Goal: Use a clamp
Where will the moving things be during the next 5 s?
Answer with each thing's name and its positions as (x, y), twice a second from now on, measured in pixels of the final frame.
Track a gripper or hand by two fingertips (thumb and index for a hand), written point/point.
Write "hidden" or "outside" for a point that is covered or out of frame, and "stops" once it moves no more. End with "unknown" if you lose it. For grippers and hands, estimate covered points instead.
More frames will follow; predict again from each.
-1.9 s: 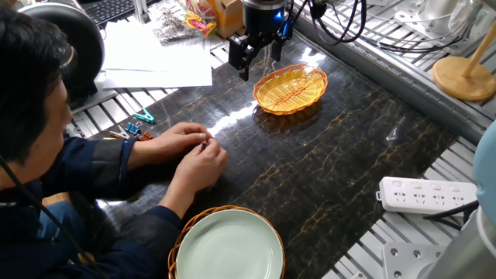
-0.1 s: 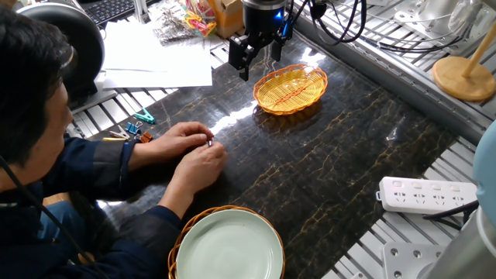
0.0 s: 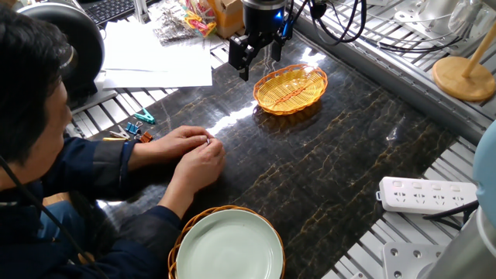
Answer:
small metal binder clip: (208, 141) (208, 140) (207, 144) hidden hidden (205, 143) (208, 138) (208, 113) (232, 109) (254, 112) (234, 106)
hand on the left: (205, 139)/(213, 138) (205, 136)/(212, 131) (206, 145)/(214, 139) (206, 148)/(214, 143) (205, 149)/(214, 146) (207, 138)/(212, 133) (206, 136)/(215, 133) (199, 142)/(207, 136) (201, 149)/(207, 141) (207, 153)/(211, 148) (207, 154)/(211, 147)
hand on the right: (205, 144)/(213, 139) (204, 143)/(212, 139) (206, 150)/(214, 145) (205, 152)/(212, 148) (204, 153)/(211, 149) (199, 148)/(209, 144) (199, 146)/(212, 141) (204, 120)/(214, 115) (230, 116)/(238, 112) (249, 118)/(257, 116) (232, 112)/(239, 107)
gripper: (245, 78)/(274, 60) (245, 78)/(274, 60) (245, 78)/(274, 60) (261, 73)/(261, 73) (260, 74)/(261, 73) (258, 75)/(258, 75) (253, 76)/(253, 76) (237, 84)/(260, 72) (232, 88)/(254, 76) (226, 88)/(244, 79) (214, 88)/(232, 78)

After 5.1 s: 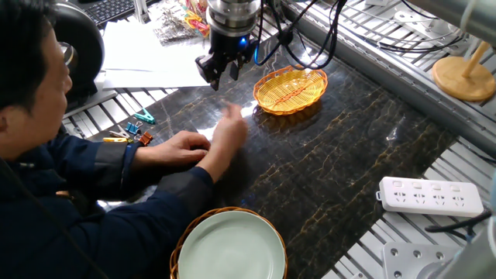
small metal binder clip: (229, 105) (222, 96) (230, 84) (230, 85) (229, 85) (236, 78) (238, 67) (234, 61) (239, 64) (242, 67) (244, 71)
yellow oval wicker basket: (291, 89) (291, 89) (291, 89) (291, 89) (291, 89) (291, 89) (291, 89) (252, 115) (236, 127) (228, 131) (236, 126)
hand on the left: (207, 153)/(211, 146) (201, 153)/(208, 143) (199, 155)/(207, 143) (201, 155)/(208, 144) (204, 154)/(210, 145) (195, 153)/(204, 143) (198, 153)/(208, 142) (192, 151)/(202, 139) (195, 132)/(195, 126) (191, 146)/(193, 139) (191, 150)/(195, 146)
hand on the right: (226, 110)/(233, 105) (221, 100)/(228, 95) (227, 91)/(234, 87) (228, 93)/(236, 88) (232, 95)/(243, 89) (192, 117)/(203, 119) (256, 109)/(263, 113) (222, 131)/(234, 136) (205, 146)/(219, 148) (198, 150)/(212, 148) (208, 146)/(226, 146)
gripper: (214, 88)/(232, 78) (218, 88)/(234, 79) (221, 88)/(235, 78) (224, 85)/(234, 80) (228, 81)/(229, 81) (232, 77)/(233, 76) (239, 63)/(239, 63) (233, 57)/(234, 57) (238, 57)/(238, 57) (241, 61)/(241, 61) (244, 62)/(244, 61)

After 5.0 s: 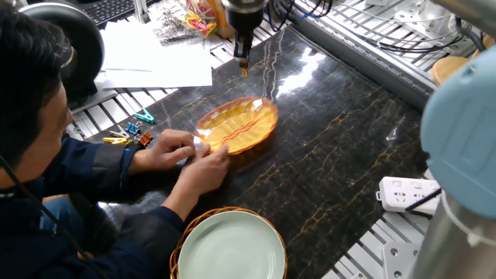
small metal binder clip: (244, 71) (243, 85) (238, 112) (239, 111) (250, 101) (260, 109) (265, 114) (263, 118) stops
yellow oval wicker basket: (236, 126) (242, 123) (260, 137) (272, 146) stops
hand on the right: (208, 146)/(226, 146) (216, 151)/(232, 149) (220, 153)/(239, 158) (228, 156)/(245, 162) stops
gripper: (245, 65)/(245, 65) (244, 87)/(244, 87) (238, 109)/(238, 109) (239, 106)/(239, 105) (255, 99)/(255, 99) (263, 107)/(263, 107) (264, 110)/(264, 110) (262, 117)/(261, 114) (261, 123)/(255, 99) (262, 102)/(261, 96) (256, 75)/(256, 75)

